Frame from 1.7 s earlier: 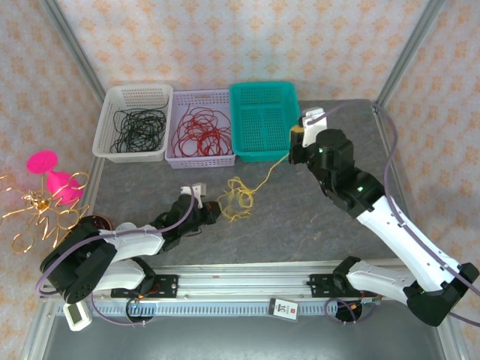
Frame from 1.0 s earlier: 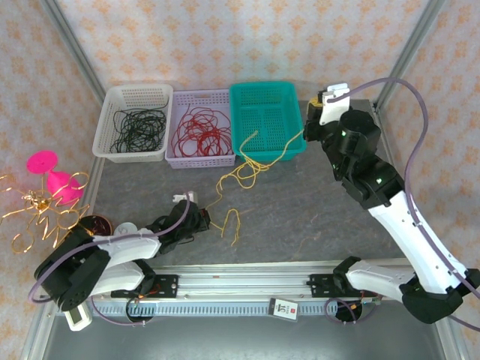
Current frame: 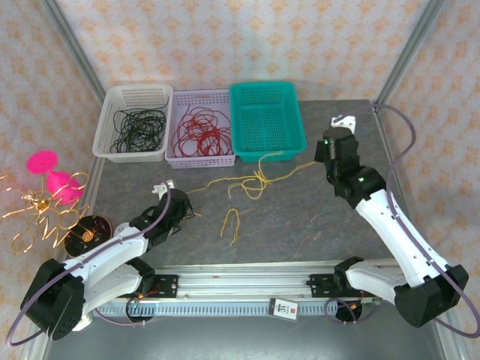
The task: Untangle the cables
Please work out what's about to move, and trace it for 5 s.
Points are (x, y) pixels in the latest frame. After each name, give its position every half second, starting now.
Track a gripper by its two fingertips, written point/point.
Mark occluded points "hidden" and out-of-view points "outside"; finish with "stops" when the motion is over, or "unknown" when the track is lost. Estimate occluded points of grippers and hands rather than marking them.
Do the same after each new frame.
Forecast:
yellow cable: (275, 178) (273, 178) (271, 177) (269, 176) (266, 146) (263, 127) (260, 130) (258, 138) (258, 142) (262, 140) (265, 138)
yellow cable: (214, 184) (214, 189) (214, 194) (214, 199) stops
yellow cable: (257, 182) (256, 188) (255, 194) (254, 200) stops
robot's left gripper: (183, 202)/(184, 202) (179, 211)/(180, 211) (179, 204)/(194, 200) (198, 178)/(217, 179) (206, 183)/(222, 184) (204, 187)/(219, 188) (203, 189)/(218, 189) stops
robot's right gripper: (334, 139)/(334, 139) (379, 100)/(379, 100) (341, 98)/(341, 98) (303, 134)/(303, 134) (307, 106)/(307, 106) (294, 94)/(294, 94) (285, 101)/(288, 102) (276, 123)/(279, 123) (270, 124)/(282, 122) (267, 106)/(286, 103) (268, 121)/(286, 119)

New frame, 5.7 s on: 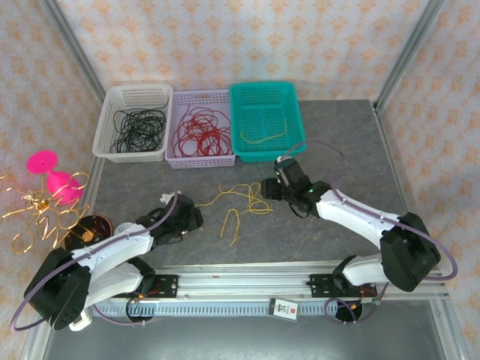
yellow cable: (215, 199) (215, 198) (216, 196) (220, 179) (226, 157) (231, 151) (233, 148) (235, 146) (239, 146) (228, 84) (239, 110)
yellow cable: (254, 200) (252, 201) (251, 202) (250, 200) (251, 196) (252, 196) (254, 190) (257, 184) (263, 195) (268, 204) (271, 211)
robot's left gripper: (182, 220)/(197, 216) (183, 221)/(189, 219) (188, 210)/(193, 209) (188, 180)/(189, 180) (190, 161)/(190, 161) (192, 149)/(193, 149) (200, 144)/(200, 144) (198, 134)/(198, 134) (194, 103)/(195, 103) (161, 58)/(161, 58) (202, 72)/(202, 72)
robot's right gripper: (266, 186)/(281, 185) (260, 179)/(275, 178) (258, 172)/(273, 171) (248, 172)/(262, 168) (240, 171)/(253, 166) (249, 172)/(264, 172) (256, 190)/(267, 189) (258, 192)/(260, 192) (267, 203)/(269, 203) (271, 213)/(274, 213) (268, 183)/(283, 183)

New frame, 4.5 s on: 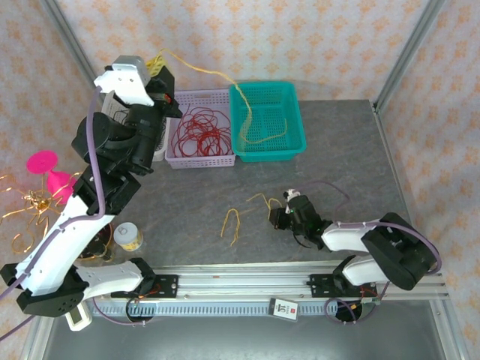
yellow cable: (266, 137) (266, 137) (266, 137) (266, 137) (266, 137) (266, 137) (266, 137) (272, 143) stops
yellow cable: (228, 84) (239, 110) (259, 110) (279, 110) (286, 112) (285, 116) (284, 120) (283, 126) (283, 127) (281, 125) (278, 123)
teal plastic basket: (266, 121) (266, 121) (266, 121) (266, 121) (266, 121) (266, 121) (266, 121) (271, 126) stops
robot's left gripper: (160, 58)/(161, 58) (201, 72)/(201, 72) (243, 69)/(244, 69) (252, 70)/(253, 70) (240, 51)/(240, 51) (242, 71)/(242, 71) (257, 103)/(258, 103) (253, 119)/(254, 119) (248, 125)/(260, 125) (245, 100)/(265, 100) (244, 101)/(263, 102)
robot's right gripper: (271, 213)/(274, 213) (268, 184)/(283, 184) (291, 169)/(308, 172) (301, 178)/(319, 181) (300, 178)/(318, 182) (298, 182)/(315, 186) (298, 186)/(315, 191) (298, 175)/(311, 182) (293, 174)/(304, 181) (295, 163)/(307, 169) (303, 161)/(314, 167)

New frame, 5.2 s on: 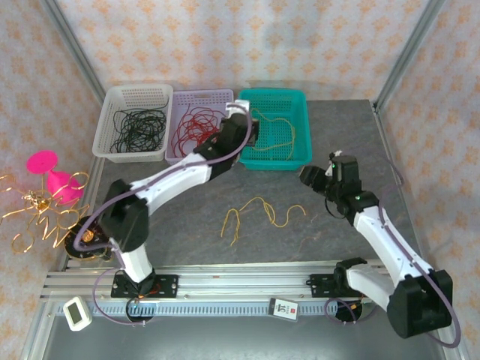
yellow cable: (271, 211) (271, 211) (269, 211) (269, 211) (269, 195) (270, 182) (272, 178) (272, 178) (272, 170) (273, 157) (273, 148)
robot's left gripper: (233, 119)/(252, 120) (220, 171)/(236, 174) (224, 174)/(239, 176) (228, 177)/(241, 179) (229, 178)/(242, 180) (239, 173)/(251, 178) (246, 176)/(256, 184) (249, 174)/(255, 180) (252, 174)/(252, 175) (252, 162)/(252, 163) (251, 150)/(251, 151)
robot's right gripper: (304, 173)/(317, 179) (291, 209)/(303, 216) (290, 200)/(299, 207) (282, 198)/(292, 206) (287, 200)/(289, 201) (294, 172)/(295, 173) (290, 186)/(295, 188) (289, 188)/(294, 189) (291, 185)/(299, 189) (291, 167)/(298, 177) (302, 162)/(312, 172)

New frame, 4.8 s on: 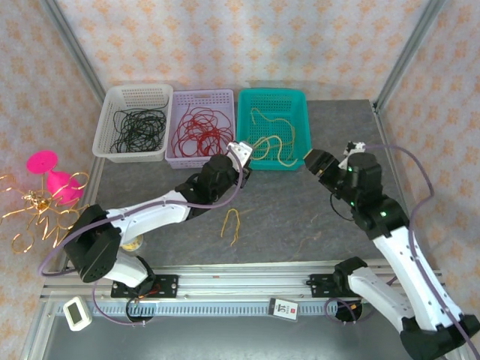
yellow cable: (273, 149) (274, 145) (275, 143) (275, 144) (274, 145) (272, 146) (272, 142) (273, 128) (273, 115) (276, 109) (277, 117)
robot's left gripper: (247, 155)/(247, 155) (250, 150)/(250, 150) (249, 152)/(249, 152) (249, 152)/(249, 152) (250, 152)/(250, 152) (250, 152)/(250, 152) (233, 159)/(233, 159) (221, 161)/(221, 161) (234, 149)/(234, 149) (264, 116)/(264, 116) (267, 124)/(267, 124)
robot's right gripper: (308, 155)/(320, 166) (292, 169)/(300, 180) (291, 161)/(296, 168) (296, 157)/(300, 163) (303, 142)/(311, 152) (296, 159)/(296, 159) (327, 132)/(327, 132) (352, 105)/(352, 105) (341, 86)/(341, 86) (306, 102)/(306, 102) (285, 114)/(294, 119)

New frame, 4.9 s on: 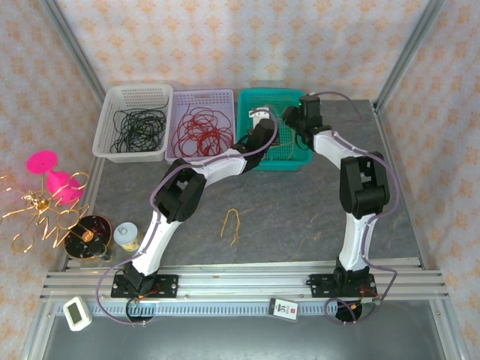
yellow cable: (276, 116) (280, 120) (287, 119) (282, 88) (275, 104) (274, 116) (274, 118) (274, 120) (275, 122) (276, 125) (276, 127)
robot's left gripper: (267, 125)/(268, 125) (263, 124)/(263, 124) (266, 117)/(266, 117) (247, 95)/(248, 95) (247, 109)/(248, 109) (251, 117)/(251, 117) (249, 121)/(249, 121) (256, 133)/(257, 133) (256, 134)/(262, 136) (255, 129)/(270, 133) (241, 128)/(256, 130)
robot's right gripper: (288, 113)/(295, 117) (310, 104)/(324, 112) (321, 131)/(335, 139) (334, 139)/(349, 148) (334, 146)/(350, 155) (333, 152)/(349, 161) (332, 155)/(348, 164) (331, 157)/(347, 166) (326, 160)/(342, 169) (320, 140)/(335, 149) (313, 136)/(323, 142)

